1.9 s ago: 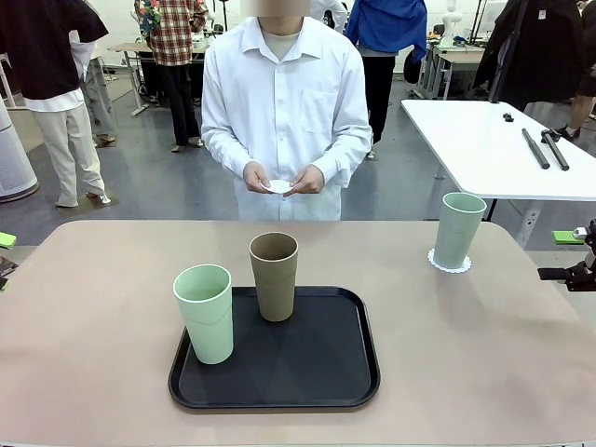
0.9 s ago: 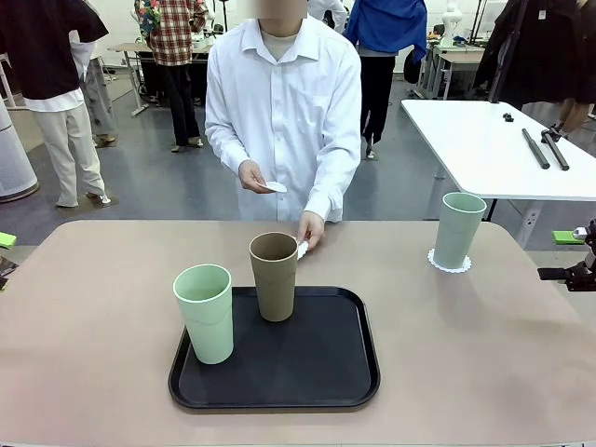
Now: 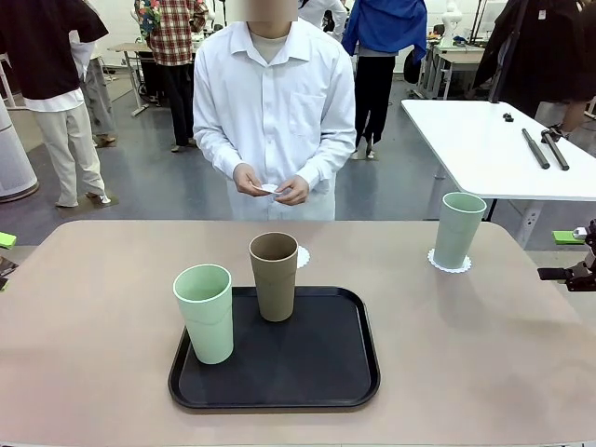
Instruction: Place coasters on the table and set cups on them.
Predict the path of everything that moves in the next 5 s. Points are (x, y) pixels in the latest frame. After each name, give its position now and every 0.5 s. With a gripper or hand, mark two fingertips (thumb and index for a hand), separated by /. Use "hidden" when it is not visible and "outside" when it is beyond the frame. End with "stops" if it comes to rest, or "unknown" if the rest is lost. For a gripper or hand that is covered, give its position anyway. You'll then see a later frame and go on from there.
white paper coaster: (268, 189) (260, 192) (262, 192) (268, 191) (278, 188) (281, 186) (285, 184) (280, 184) stops
hand on the left: (260, 186)/(268, 194) (250, 190)/(258, 197) (253, 191)/(260, 197) (261, 190)/(267, 196) (272, 187)/(275, 194) (276, 185)/(279, 192) (280, 183)/(283, 190) (276, 184)/(277, 191) (273, 185)/(273, 192) stops
hand on the right: (277, 190)/(276, 199) (267, 192)/(264, 199) (268, 192)/(265, 199) (274, 191)/(271, 197) (284, 188)/(281, 195) (288, 186)/(284, 193) (292, 183)/(287, 191) (289, 183)/(281, 191) stops
robot's right gripper: (540, 274)/(553, 239) (540, 274)/(553, 239) (540, 274)/(553, 239) (539, 257)/(546, 228) (472, 180)/(468, 174) (376, 190)/(370, 202) (351, 216)/(345, 234) (351, 209)/(345, 228) (342, 214)/(346, 236) (345, 237)/(347, 254) (331, 244)/(334, 271)

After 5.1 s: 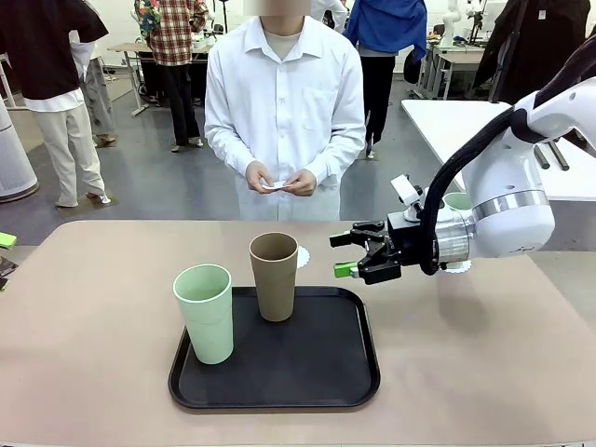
robot's right gripper: (331, 244)/(335, 271) (332, 243)/(336, 269) (328, 257)/(333, 284) (311, 272)/(314, 297) (296, 269)/(299, 295) (289, 271)/(293, 297) (283, 274)/(287, 300) (275, 278)/(279, 304) (266, 277)/(270, 304) (259, 283)/(262, 301) (259, 275)/(264, 298)

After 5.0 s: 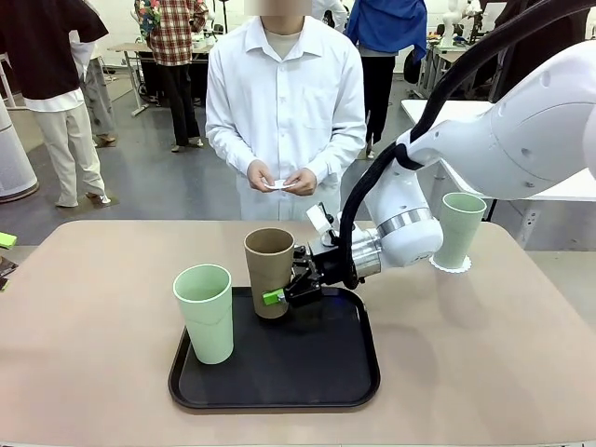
brown cup: (270, 273) (293, 208) (301, 191) (304, 192) (295, 185) (292, 177) (292, 173) (287, 194) (287, 205) (290, 211) (291, 218)
robot's right gripper: (259, 275)/(264, 298) (279, 216)/(283, 239) (286, 199)/(291, 221) (289, 201)/(293, 222) (285, 194)/(286, 209) (282, 180)/(281, 193) (282, 180)/(281, 193) (277, 196)/(281, 212) (270, 217)/(278, 234) (278, 219)/(285, 234) (280, 225)/(288, 239)

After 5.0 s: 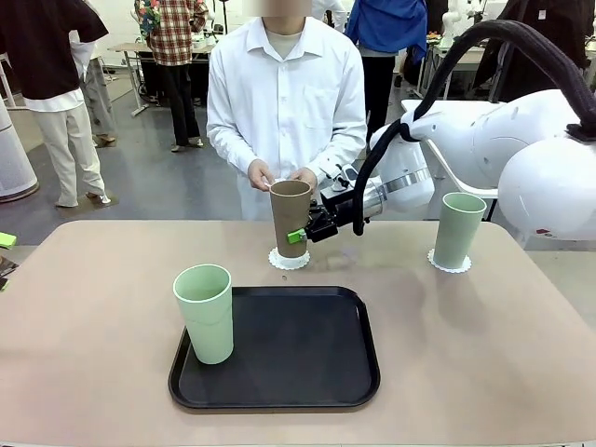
robot's right gripper: (280, 225)/(288, 239) (278, 228)/(285, 241) (277, 229)/(285, 243) (278, 234)/(286, 247) (277, 231)/(285, 245) (277, 232)/(285, 246) (278, 233)/(288, 248) (279, 235)/(290, 250) (279, 235)/(290, 251) (280, 235)/(292, 251) (284, 236)/(296, 251)

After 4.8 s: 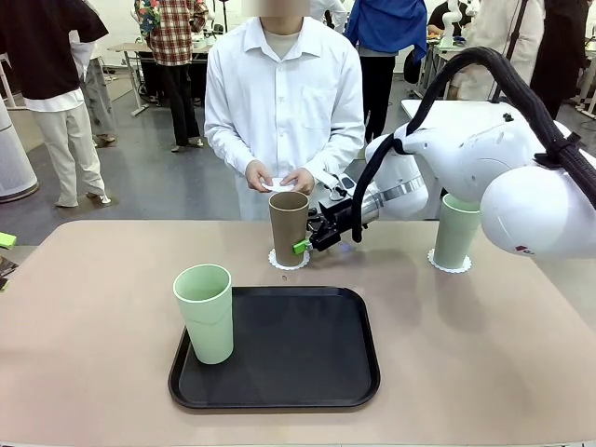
robot's right gripper: (283, 234)/(294, 250) (287, 239)/(299, 254) (305, 234)/(316, 248) (351, 203)/(348, 212) (369, 190)/(348, 198) (362, 192)/(333, 201) (362, 190)/(334, 199) (362, 190)/(334, 199) (375, 194)/(346, 203) (478, 231)/(440, 236) (489, 235)/(449, 241)

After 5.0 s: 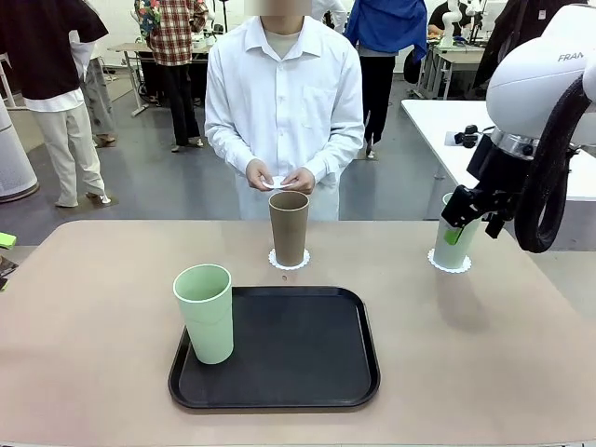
white paper coaster: (277, 183) (277, 183) (277, 183) (274, 185) (272, 186) (271, 186) (257, 188) (191, 219) (125, 261) stops
hand on the left: (272, 183)/(269, 190) (271, 183)/(269, 190) (271, 183)/(269, 190) (268, 185)/(268, 191) (265, 186)/(266, 192) (264, 187)/(266, 193) (248, 188)/(252, 194) (181, 213)/(179, 217) (141, 243)/(127, 241) (193, 222)/(184, 225) (245, 201)/(241, 209)
hand on the right: (282, 182)/(283, 189) (281, 183)/(283, 190) (281, 183)/(283, 190) (279, 184)/(280, 191) (278, 185)/(276, 191) (277, 186)/(275, 192) (277, 181)/(272, 188) (275, 171)/(268, 180) (275, 168)/(269, 178) (269, 171)/(264, 182) (263, 174)/(259, 186)
robot's left gripper: (13, 246)/(6, 285) (13, 246)/(6, 285) (13, 246)/(6, 285) (13, 246)/(6, 285) (13, 246)/(6, 285) (13, 246)/(6, 285) (13, 246)/(6, 285) (13, 246)/(6, 285) (13, 246)/(6, 285) (13, 246)/(6, 285) (16, 235)/(11, 266)
robot's right gripper: (489, 235)/(449, 241) (489, 245)/(451, 238) (536, 253)/(521, 217) (558, 276)/(564, 239) (571, 274)/(581, 237) stops

